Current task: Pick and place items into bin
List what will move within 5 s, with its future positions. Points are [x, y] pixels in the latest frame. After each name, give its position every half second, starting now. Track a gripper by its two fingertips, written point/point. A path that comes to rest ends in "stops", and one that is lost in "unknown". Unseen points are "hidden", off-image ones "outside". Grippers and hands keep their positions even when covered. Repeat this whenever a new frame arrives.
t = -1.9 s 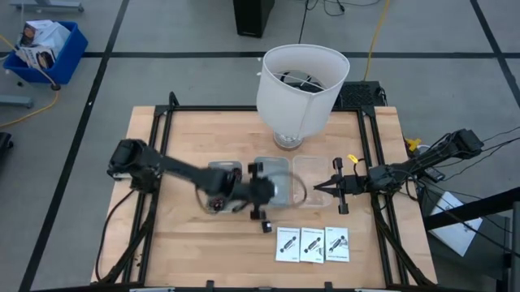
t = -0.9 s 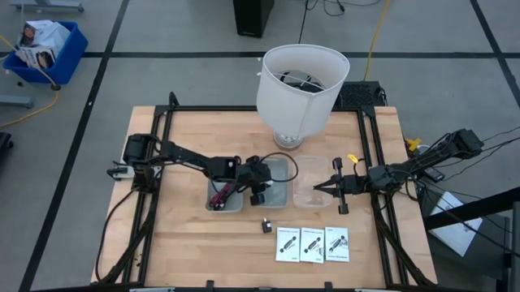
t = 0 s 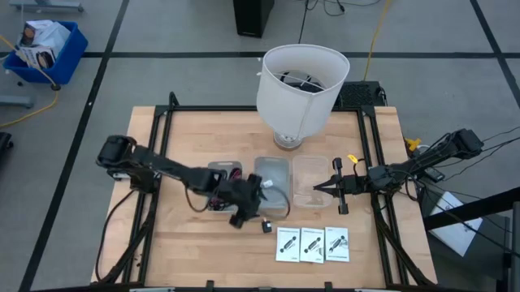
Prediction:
black charger plug: [266, 226] hidden hidden hidden hidden hidden hidden hidden hidden hidden [271, 181]
robot's left gripper: [268, 198]/[262, 213] [266, 220]/[256, 232] [274, 225]/[263, 235] [274, 223]/[263, 231] [269, 228]/[263, 233] [283, 202]/[278, 209] [280, 170]/[277, 178] [278, 170]/[275, 178] [277, 166]/[275, 179] [280, 170]/[274, 186] [277, 220]/[270, 226]

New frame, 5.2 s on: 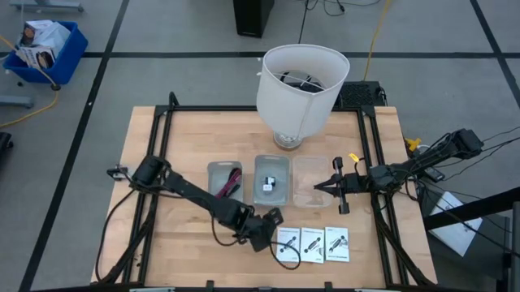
white product box: [288, 244] [288, 244] [288, 245] [288, 245] [291, 244] [301, 212] [303, 183] [305, 177] [304, 180] stops
robot's left gripper: [276, 227]/[268, 231] [281, 236]/[273, 238] [282, 239]/[275, 242] [283, 239]/[277, 241] [278, 241]/[278, 241] [290, 207]/[290, 207] [293, 176]/[293, 176] [297, 174]/[297, 174] [299, 176]/[297, 176] [303, 171]/[300, 172] [280, 183]/[279, 185]

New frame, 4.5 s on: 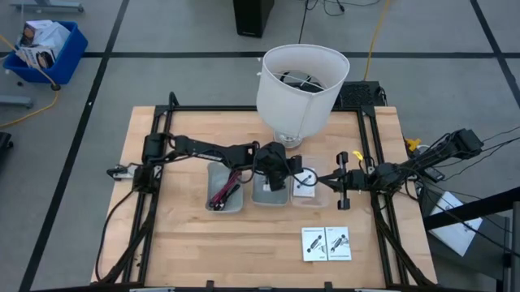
white product box: [338, 243] [338, 243] [338, 243] [338, 243] [338, 243] [338, 243] [338, 243] [338, 243] [341, 240] [338, 224] [321, 198]
robot's left gripper: [303, 171]/[300, 172] [280, 183]/[279, 185] [244, 176]/[244, 176] [230, 175]/[230, 175] [231, 172]/[231, 173] [231, 161]/[232, 163] stops
robot's right gripper: [317, 178]/[317, 178] [315, 181]/[315, 181] [314, 184]/[314, 184] [330, 204]/[330, 204] [339, 229]/[339, 229] [351, 245]/[351, 245] [345, 244]/[349, 242] [346, 242]/[351, 239] [349, 241]/[349, 240] [349, 217]/[349, 217] [337, 169]/[337, 169]

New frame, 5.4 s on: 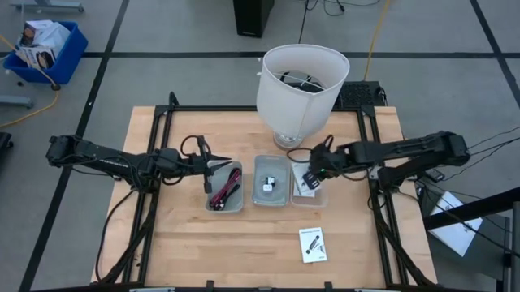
white product box: [313, 245] [313, 245] [313, 245] [313, 245] [313, 245] [313, 245] [313, 245] [313, 245] [314, 245] [313, 244] [317, 199]
robot's right gripper: [314, 170]/[314, 170] [321, 173]/[321, 173] [320, 174]/[320, 174] [317, 176]/[319, 175] [312, 177]/[318, 174] [315, 208]/[315, 207] [325, 244]/[325, 244] [324, 248]/[331, 244] [323, 247]/[329, 244] [325, 245]/[325, 245] [328, 193]/[329, 193]

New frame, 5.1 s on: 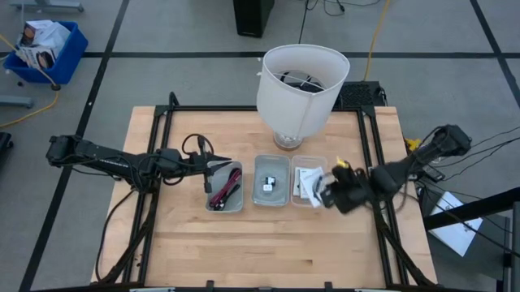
white product box: [318, 187] [308, 178] [310, 178] [311, 179] [312, 181] [309, 183] stops
robot's left gripper: [232, 159]/[232, 161] [232, 159]/[232, 162] [232, 159]/[232, 162] [232, 159]/[232, 162] [232, 159]/[232, 162] [232, 159]/[232, 162] [232, 163]/[233, 166] [232, 170]/[232, 171] [228, 156]/[228, 156] [210, 146]/[210, 146] [210, 154]/[210, 154]
robot's right gripper: [328, 184]/[328, 184] [318, 176]/[318, 176] [324, 178]/[324, 178] [324, 177]/[325, 177] [320, 182]/[325, 180] [317, 176]/[326, 173] [314, 167]/[315, 167] [313, 173]/[313, 173] [319, 168]/[319, 168] [326, 168]/[326, 168] [326, 170]/[326, 170]

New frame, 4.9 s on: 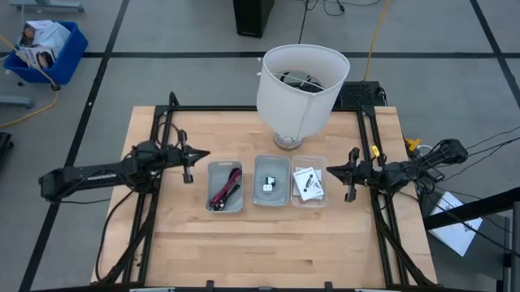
robot's left gripper: [210, 152]/[210, 152] [209, 151]/[209, 151] [209, 151]/[209, 151] [208, 144]/[208, 144] [205, 147]/[205, 147] [206, 157]/[206, 157] [208, 164]/[208, 164] stops
robot's right gripper: [326, 170]/[326, 170] [327, 166]/[327, 166] [324, 161]/[324, 161] [325, 157]/[325, 157] [327, 156]/[327, 156] [324, 163]/[324, 163] [324, 164]/[324, 164] [324, 164]/[324, 164] [323, 173]/[323, 173] [324, 163]/[324, 163] [326, 161]/[326, 161]

